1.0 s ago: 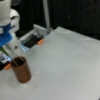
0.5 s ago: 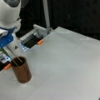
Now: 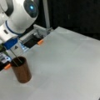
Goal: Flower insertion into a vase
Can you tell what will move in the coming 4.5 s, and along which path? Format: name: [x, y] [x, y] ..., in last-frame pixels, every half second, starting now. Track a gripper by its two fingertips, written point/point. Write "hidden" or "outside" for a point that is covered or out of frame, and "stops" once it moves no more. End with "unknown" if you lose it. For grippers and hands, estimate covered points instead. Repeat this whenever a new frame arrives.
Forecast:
red tulip: [7, 46] [7, 44] [7, 44] [9, 45] [11, 47] [21, 51] [23, 54] [26, 53] [29, 54] [32, 54]
gripper: [2, 41]/[2, 41] [5, 44]/[6, 43] [10, 50]/[11, 50] [13, 53]/[14, 53] [17, 58]/[17, 57] [18, 61]/[21, 59] [20, 61]/[28, 54] [34, 52]/[41, 45] [58, 39]/[63, 32] [71, 39]/[76, 30]

